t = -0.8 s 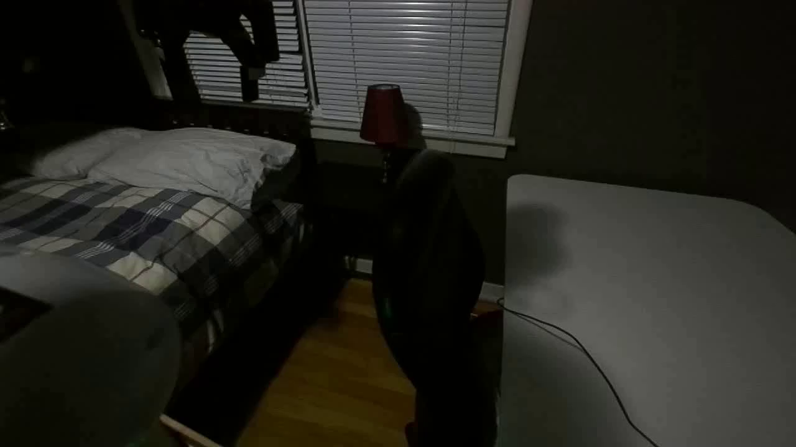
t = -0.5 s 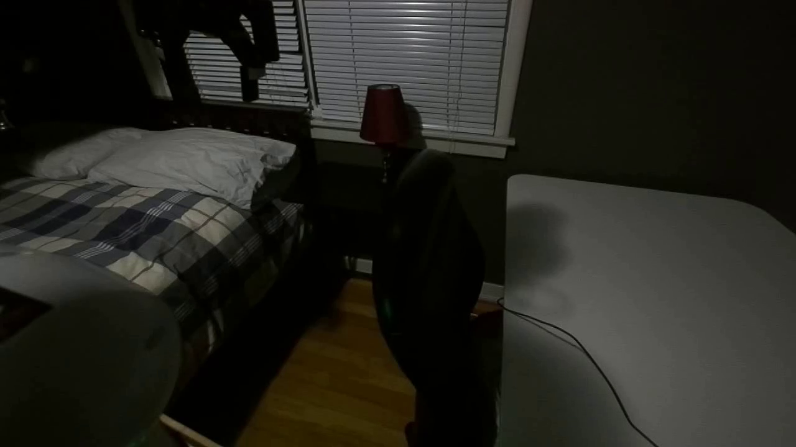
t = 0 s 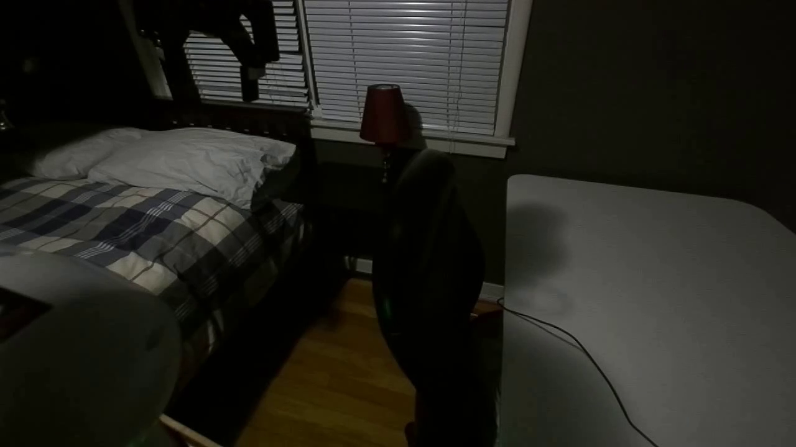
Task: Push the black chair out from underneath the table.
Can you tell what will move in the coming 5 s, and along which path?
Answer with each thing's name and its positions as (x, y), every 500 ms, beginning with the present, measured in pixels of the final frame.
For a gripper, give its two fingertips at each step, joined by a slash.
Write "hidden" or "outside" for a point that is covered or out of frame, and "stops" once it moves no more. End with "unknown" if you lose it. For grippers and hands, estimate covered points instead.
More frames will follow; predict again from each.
gripper: (254, 101)/(188, 87) (254, 101)/(188, 87) (255, 101)/(189, 87) (321, 99)/(270, 83) (402, 110)/(365, 87) (446, 144)/(425, 114) (460, 176)/(452, 144) (458, 191)/(459, 158) (458, 191)/(459, 158) (456, 206)/(459, 174) (451, 222)/(458, 191)

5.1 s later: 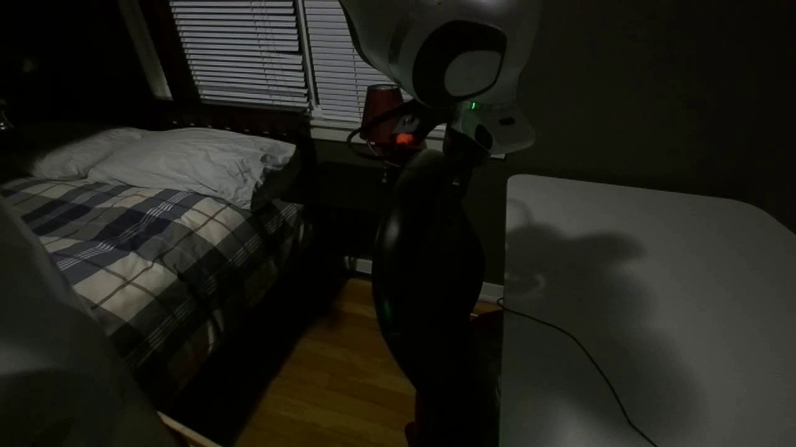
black office chair: (463, 328) (460, 328) (436, 325) (404, 321) (359, 316) (344, 315) (338, 315) (320, 314) (303, 312) (296, 312) (296, 312)
white cloth: (544, 366) (541, 366) (513, 360) (477, 350) (434, 340) (417, 338) (412, 338) (395, 336) (379, 334) (372, 333) (372, 333)
black keyboard: hidden hidden hidden (468, 269) (430, 263) (416, 261) (412, 261) (398, 259) (386, 258) stops
thin black cable: (586, 351) (586, 351) (575, 356) (570, 353) (580, 322) (581, 310) (579, 311) (572, 317) (565, 320) stops
gripper: (447, 223)/(456, 193) (436, 225)/(450, 197) (407, 225)/(422, 199) (352, 215)/(371, 194) (301, 200)/(326, 185) (269, 184)/(298, 175) (247, 196)/(278, 192) (221, 201)/(252, 198) (216, 214)/(242, 205) (295, 184)/(304, 175) (374, 134)/(361, 130)

